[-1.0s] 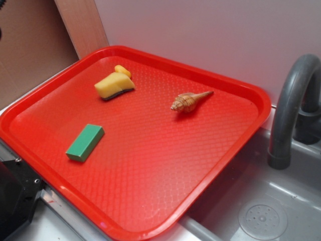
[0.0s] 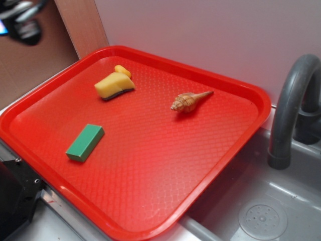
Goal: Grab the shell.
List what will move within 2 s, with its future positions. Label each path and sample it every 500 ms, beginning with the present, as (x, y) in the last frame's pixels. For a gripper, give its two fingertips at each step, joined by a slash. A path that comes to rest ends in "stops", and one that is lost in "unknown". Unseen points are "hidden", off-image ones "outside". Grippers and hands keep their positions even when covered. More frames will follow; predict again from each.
robot's right gripper: (7, 25)/(30, 31) (99, 39)/(127, 41) (155, 76)/(183, 83) (177, 99)/(205, 110) (175, 102)/(197, 111)

